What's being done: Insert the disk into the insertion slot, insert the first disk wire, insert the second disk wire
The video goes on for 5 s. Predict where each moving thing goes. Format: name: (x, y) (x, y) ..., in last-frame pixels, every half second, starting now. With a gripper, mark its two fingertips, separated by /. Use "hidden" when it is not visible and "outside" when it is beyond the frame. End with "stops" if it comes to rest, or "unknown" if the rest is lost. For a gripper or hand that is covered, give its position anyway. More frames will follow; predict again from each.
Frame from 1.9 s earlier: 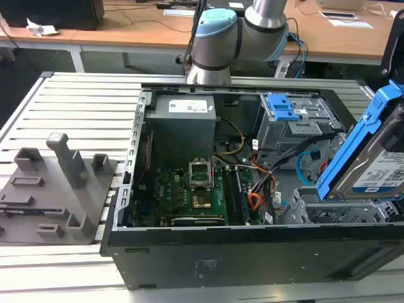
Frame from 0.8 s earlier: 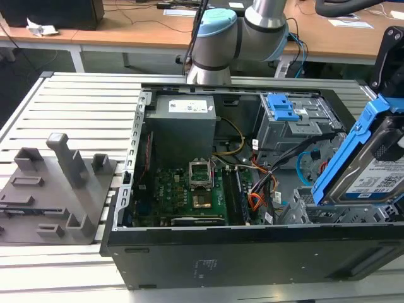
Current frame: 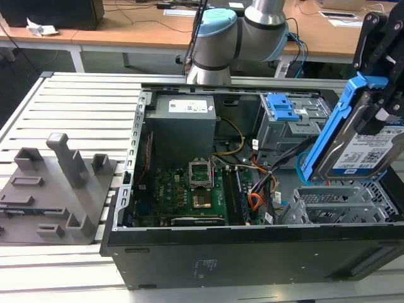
hard disk in blue caddy: (369, 131) (367, 135) (369, 140) (370, 147) (367, 152) (363, 157) (357, 164) (353, 171) (347, 179) (341, 188) (335, 197)
gripper: (353, 115)/(365, 130) (351, 118)/(362, 133) (350, 125)/(360, 140) (353, 132)/(364, 148) (352, 136)/(361, 151) (348, 141)/(358, 157) (343, 150)/(352, 165) (337, 158)/(346, 173) (334, 162)/(342, 177) (333, 164)/(341, 179) (332, 161)/(343, 181)

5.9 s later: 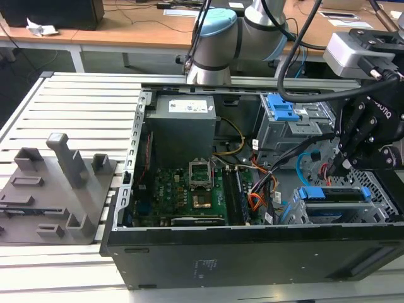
gripper: (336, 170)/(338, 173) (337, 171)/(337, 171) (337, 171)/(337, 171) (338, 176)/(338, 176) (334, 181)/(334, 181) (333, 183)/(333, 183) (333, 183)/(333, 183) (333, 183)/(333, 183) (329, 176)/(337, 190) (344, 175)/(352, 189) (350, 169)/(358, 184)

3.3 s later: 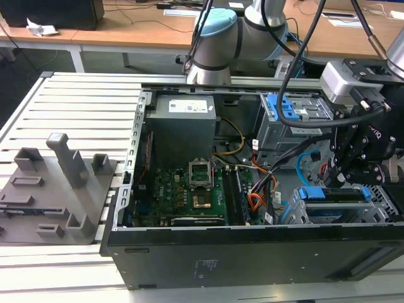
gripper: (333, 183)/(333, 183) (330, 178)/(335, 188) (336, 175)/(343, 190) (349, 170)/(358, 184) (345, 161)/(353, 175) (338, 152)/(346, 164) (336, 156)/(343, 169) (334, 156)/(341, 168) (335, 152)/(341, 165) (333, 153)/(338, 165) (333, 156)/(338, 168)

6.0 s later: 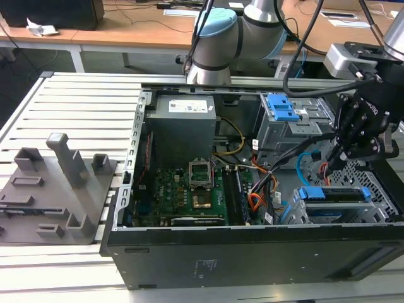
red and orange disk wire with black connector: (326, 170) (330, 173) (334, 177) (338, 181) stops
gripper: (335, 161)/(336, 164) (337, 164)/(338, 168) (344, 177)/(345, 180) (347, 180)/(349, 183) (349, 180)/(350, 184) (348, 182)/(350, 185) (346, 180)/(348, 183) (347, 180)/(349, 184) (347, 182)/(349, 185) stops

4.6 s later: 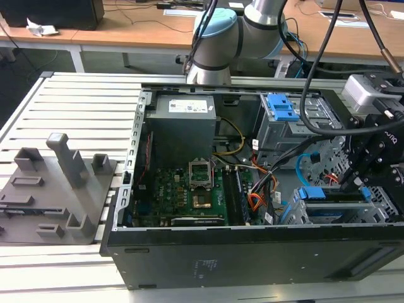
gripper: (347, 183)/(349, 186) (348, 184)/(350, 187) (347, 181)/(351, 189) (355, 171)/(360, 178) (363, 164)/(363, 164) (366, 161)/(366, 161) (359, 161)/(359, 161) (347, 161)/(348, 162) (339, 162)/(340, 162) stops

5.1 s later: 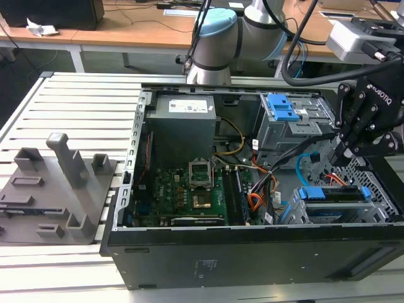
gripper: (338, 162)/(338, 162) (338, 162)/(338, 162) (335, 158)/(340, 166) (333, 155)/(342, 169) (333, 156)/(344, 169) (337, 150)/(347, 164) (337, 149)/(348, 162) (331, 138)/(341, 151) (326, 141)/(338, 154) (317, 142)/(328, 154) (313, 145)/(323, 156)

